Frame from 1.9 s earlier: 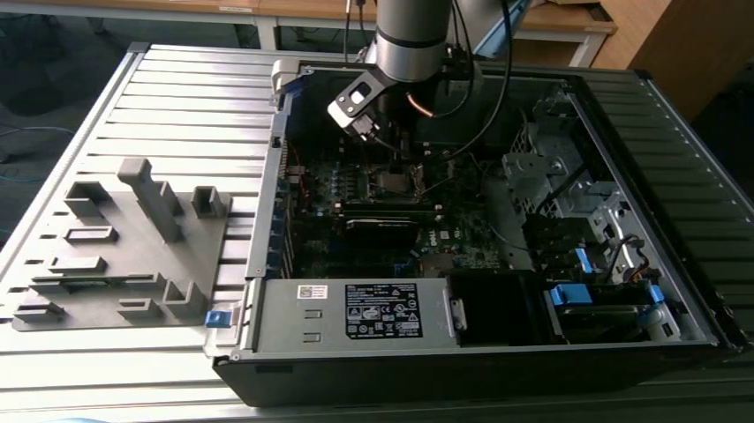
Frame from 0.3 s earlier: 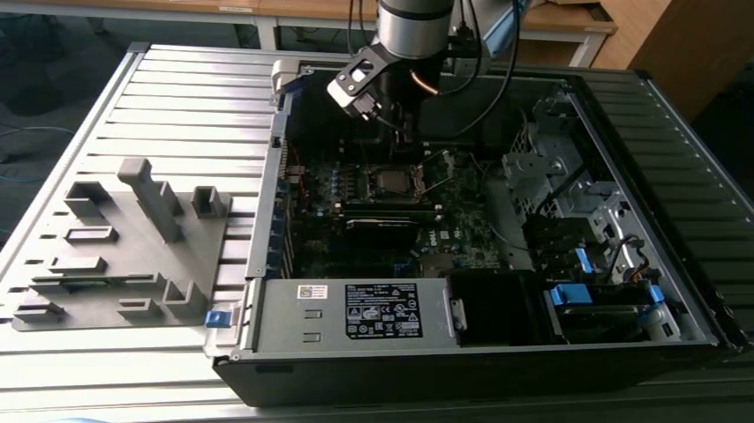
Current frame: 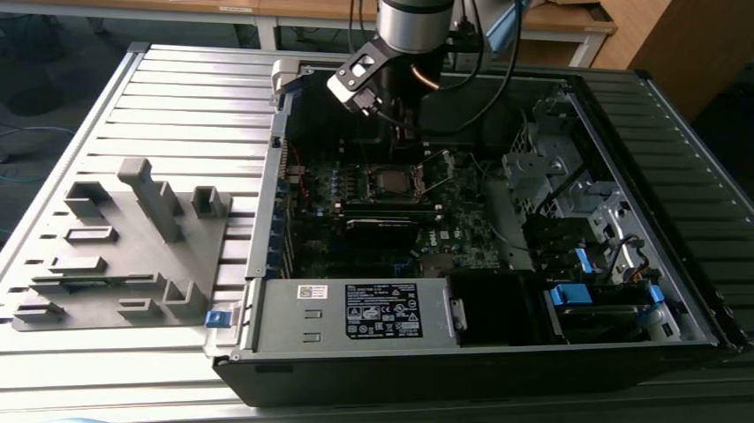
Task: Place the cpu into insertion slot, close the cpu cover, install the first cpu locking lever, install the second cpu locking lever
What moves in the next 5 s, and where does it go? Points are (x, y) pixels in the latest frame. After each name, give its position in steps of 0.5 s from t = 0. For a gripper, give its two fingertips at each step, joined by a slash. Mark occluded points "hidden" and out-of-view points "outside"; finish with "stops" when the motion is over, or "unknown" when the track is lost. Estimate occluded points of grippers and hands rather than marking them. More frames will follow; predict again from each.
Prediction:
gripper: (402, 154)/(402, 154) (402, 152)/(402, 151) (402, 151)/(402, 151) (403, 151)/(403, 151) (407, 151)/(407, 151) (410, 151)/(410, 151) (410, 151)/(410, 151) (413, 151)/(413, 151) (418, 151)/(417, 151) stops

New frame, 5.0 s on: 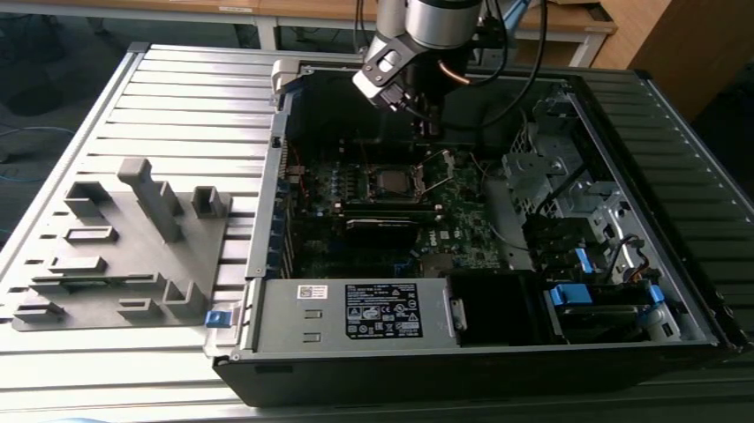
gripper: (420, 151)/(420, 151) (427, 151)/(427, 150) (433, 151)/(433, 150) (439, 150)/(439, 150) (441, 150)/(441, 150) (442, 150)/(442, 150) (446, 150)/(446, 150) (453, 150)/(453, 150) (458, 150)/(458, 150) stops

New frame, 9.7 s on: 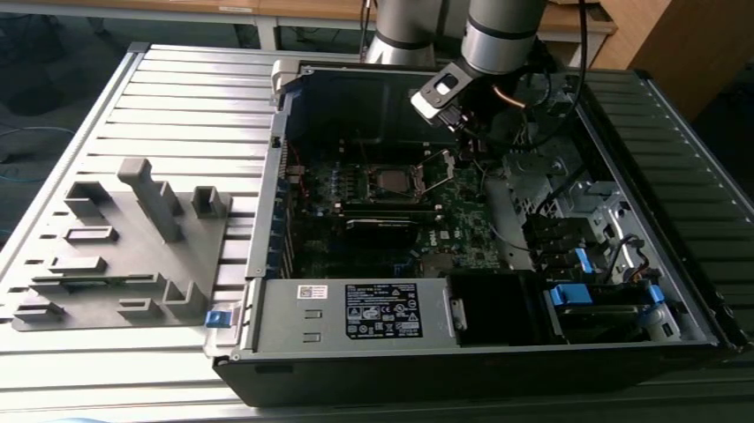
metal cpu socket cover: (435, 172) (434, 170) (434, 169) (430, 168) (425, 167) (421, 166) (411, 167) (400, 175) (395, 181) stops
gripper: (460, 162)/(460, 162) (459, 162)/(459, 162) (455, 161)/(455, 161) (448, 161)/(448, 161) (440, 161)/(440, 161) (432, 161)/(432, 161) (426, 161)/(426, 161) (424, 161)/(424, 160) (423, 161)/(423, 161) (418, 161)/(418, 161) (417, 162)/(417, 161)

